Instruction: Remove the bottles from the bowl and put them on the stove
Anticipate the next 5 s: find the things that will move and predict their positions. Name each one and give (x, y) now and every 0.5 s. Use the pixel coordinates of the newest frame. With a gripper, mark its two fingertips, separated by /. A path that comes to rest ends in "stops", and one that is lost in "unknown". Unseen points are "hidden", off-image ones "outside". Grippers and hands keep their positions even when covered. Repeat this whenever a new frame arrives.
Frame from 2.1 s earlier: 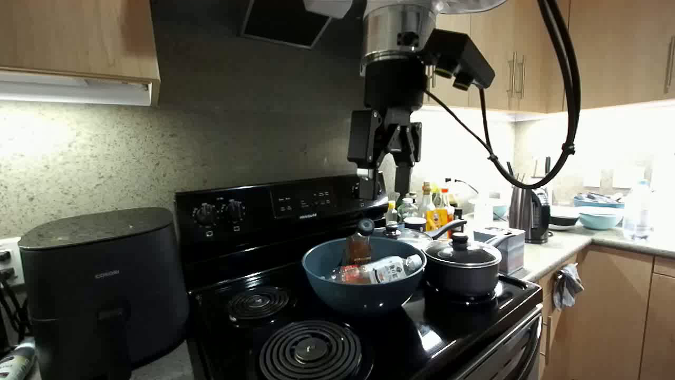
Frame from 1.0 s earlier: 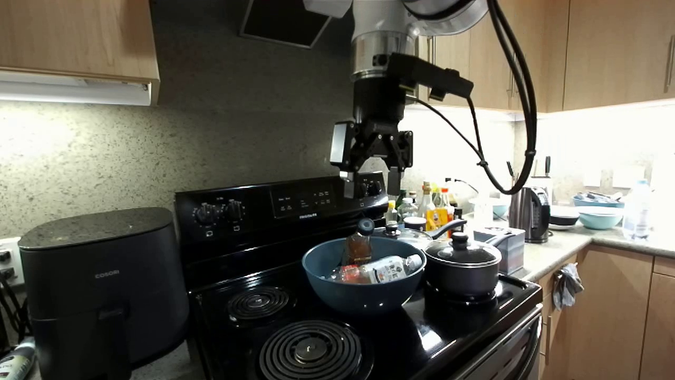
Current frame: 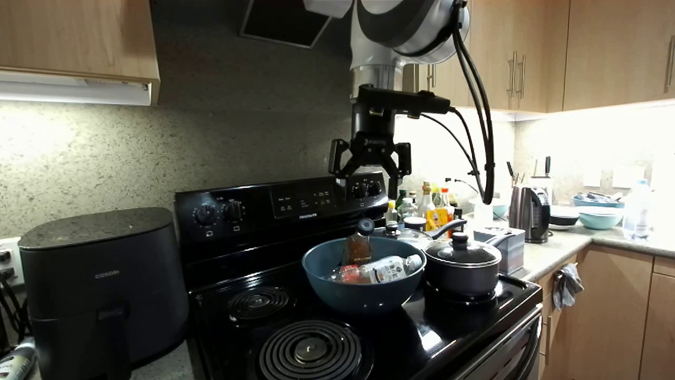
Pure Leaf iced tea bottle: (358, 251) (358, 251) (358, 251) (358, 251) (358, 251) (359, 251) (359, 251) (358, 252) (357, 251) (357, 238) (363, 212)
gripper: (391, 199)/(348, 201) (393, 212)/(353, 217) (386, 220)/(348, 226) (383, 225)/(348, 231) (374, 233)/(355, 237) (375, 230)/(352, 236) (380, 223)/(344, 232) (376, 229)/(350, 236) (373, 233)/(356, 237) (369, 212)/(351, 215) (378, 165)/(359, 166)

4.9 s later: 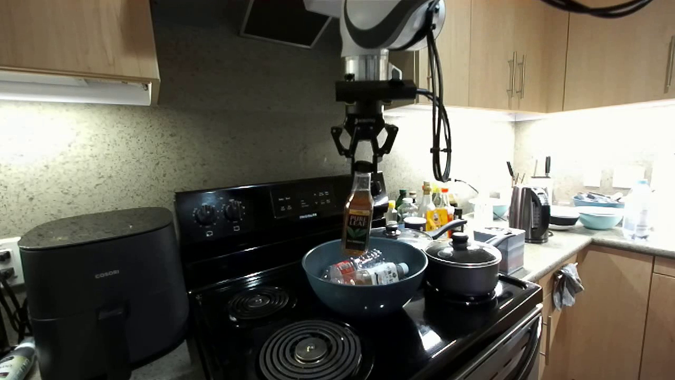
Pure Leaf iced tea bottle: (358, 212) (379, 213) (414, 228) (448, 251) (457, 271) (450, 282) (460, 282) stops
gripper: (374, 174)/(355, 174) (391, 160)/(371, 160) (433, 181)/(410, 183) (470, 193)/(445, 193) (476, 218)/(452, 216) (467, 238)/(445, 236) (474, 238)/(453, 236) (474, 236)/(450, 233) (464, 218)/(423, 213) (416, 198)/(371, 193) (386, 204)/(344, 202)

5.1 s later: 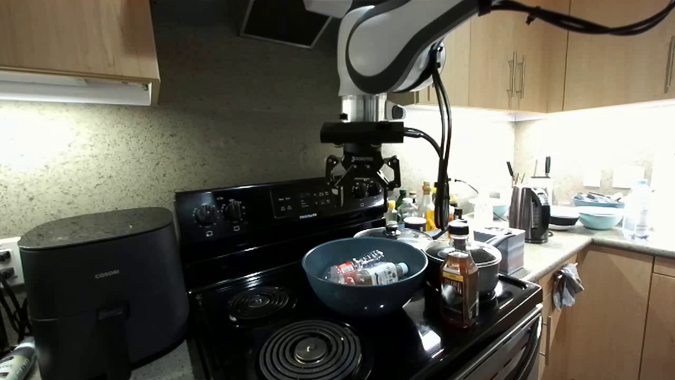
clear water bottle with red label: (352, 269) (352, 269) (352, 269) (352, 269) (352, 269) (352, 269) (352, 270) (352, 270) (351, 269) (343, 259) (328, 213)
gripper: (384, 206)/(343, 205) (379, 214)/(341, 214) (369, 234)/(332, 229) (365, 251)/(336, 244) (366, 257)/(339, 250) (369, 265)/(343, 259) (367, 266)/(346, 263) (357, 267)/(349, 265) (354, 266)/(350, 265) (344, 254)/(343, 254) (328, 205)/(327, 204)

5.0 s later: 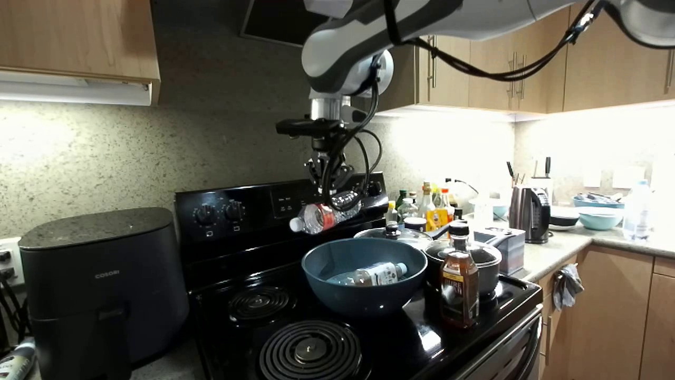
clear water bottle with red label: (328, 213) (310, 217) (311, 248) (313, 272) (309, 283) (313, 312) (316, 315) (311, 309) (303, 309) (278, 322) (280, 321)
gripper: (328, 205)/(327, 204) (312, 205)/(310, 205) (306, 234)/(304, 234) (312, 256)/(310, 257) (306, 266)/(304, 267) (313, 296)/(310, 297) (318, 298)/(314, 300) (311, 293)/(310, 293) (311, 288)/(305, 289) (316, 263)/(289, 268) (333, 223)/(298, 220)

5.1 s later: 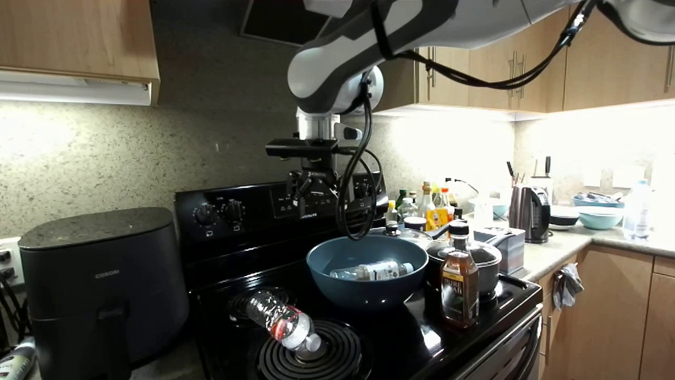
plastic drink bottle with white label: (371, 274) (371, 274) (371, 274) (371, 274) (371, 274) (370, 274) (366, 272) (365, 271) (363, 267) (357, 239) (352, 209)
gripper: (337, 222)/(303, 217) (372, 229)/(343, 219) (383, 230)/(355, 219) (384, 250)/(357, 239) (386, 268)/(362, 258) (385, 274)/(362, 266) (376, 271)/(355, 263) (372, 280)/(353, 272) (367, 284)/(354, 279) (358, 251)/(346, 246) (358, 216)/(343, 213)

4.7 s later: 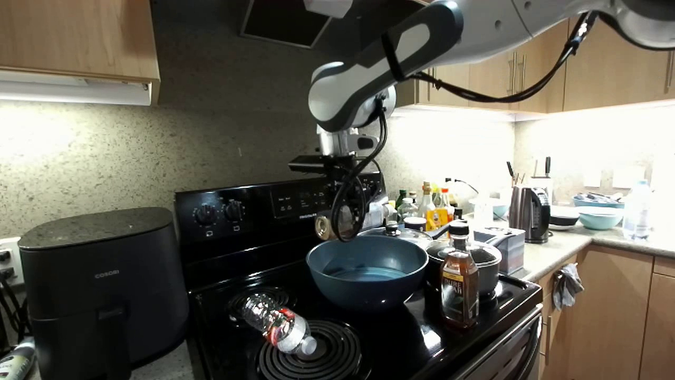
plastic drink bottle with white label: (353, 220) (352, 202) (355, 205) (357, 231) (374, 265) (391, 298) (397, 319) (389, 318) (383, 319) (382, 324) (381, 329)
large blue bowl: (367, 272) (367, 272) (367, 272) (367, 272) (367, 272) (367, 272) (363, 271) (355, 268) (349, 266) stops
gripper: (358, 230)/(345, 226) (360, 211)/(343, 209) (364, 211)/(346, 209) (368, 243)/(349, 240) (385, 288)/(363, 283) (406, 323)/(384, 317) (404, 335)/(386, 326) (393, 332)/(377, 322) (390, 331)/(368, 317) (386, 322)/(360, 306) (370, 285)/(339, 270)

